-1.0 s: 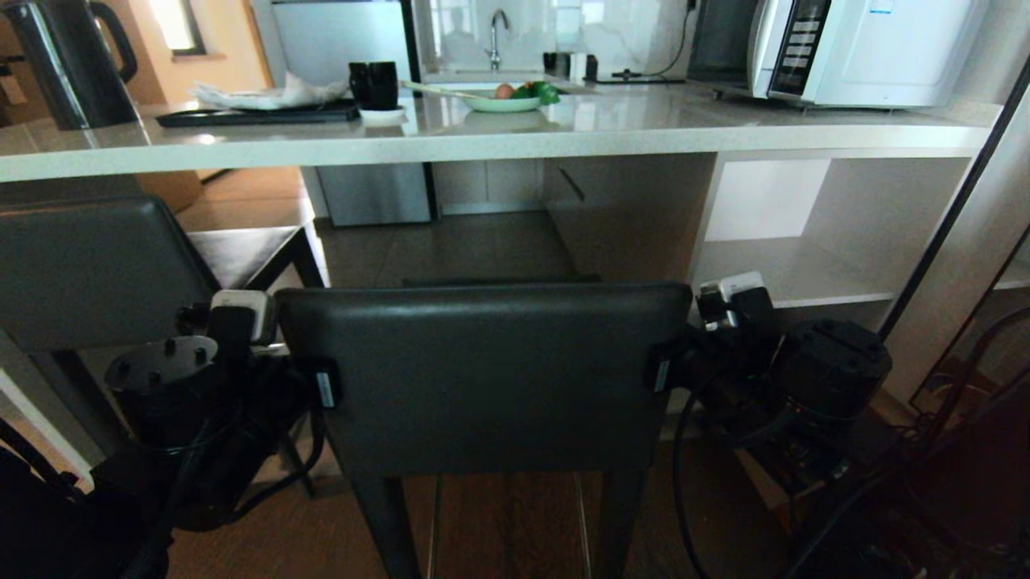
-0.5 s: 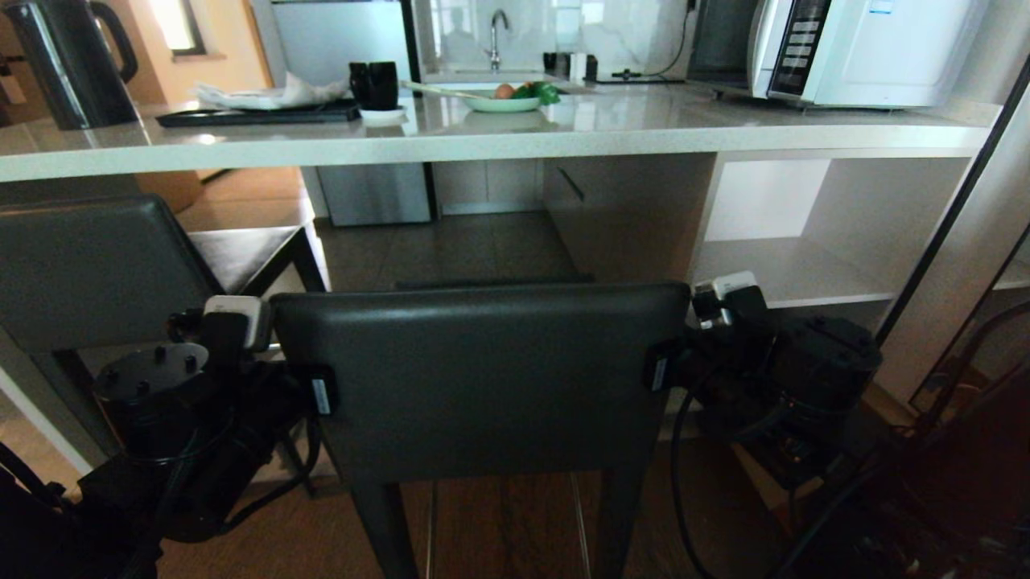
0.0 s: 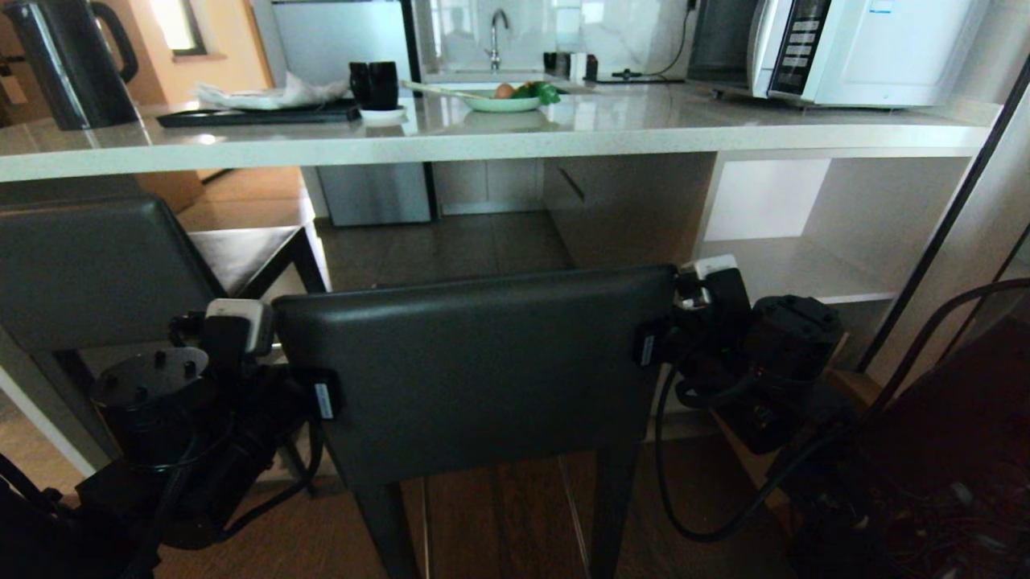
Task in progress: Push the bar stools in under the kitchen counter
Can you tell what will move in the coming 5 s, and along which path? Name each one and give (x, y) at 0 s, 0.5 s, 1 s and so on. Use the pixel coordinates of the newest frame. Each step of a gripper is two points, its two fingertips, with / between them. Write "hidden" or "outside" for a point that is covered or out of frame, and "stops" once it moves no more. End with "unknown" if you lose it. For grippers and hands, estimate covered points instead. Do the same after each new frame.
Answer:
robot's left gripper: (350, 339)/(353, 339) (354, 329)/(357, 329) (355, 330)/(358, 331) (355, 334)/(358, 334) (355, 338)/(357, 338) (355, 337)/(357, 337) (352, 334)/(355, 335) (275, 346)/(278, 346) (253, 349)/(256, 348) (190, 371)/(194, 371) (58, 371)/(63, 370)
robot's right gripper: (621, 286)/(622, 286) (628, 296)/(629, 296) (627, 296)/(629, 295) (626, 297)/(628, 297) (626, 298)/(628, 298) (627, 298)/(629, 298) (628, 299)/(630, 299) (681, 283)/(683, 283) (693, 290)/(694, 290) (766, 315)/(768, 314) (972, 329)/(975, 329)

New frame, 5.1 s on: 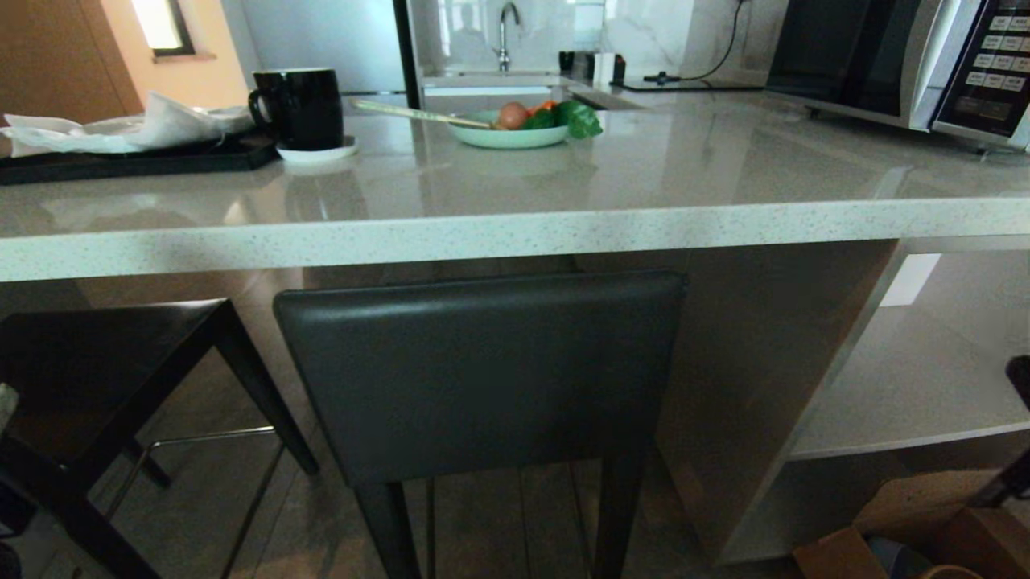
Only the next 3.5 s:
robot's left gripper: (11, 377)/(16, 376) outside outside outside outside stops

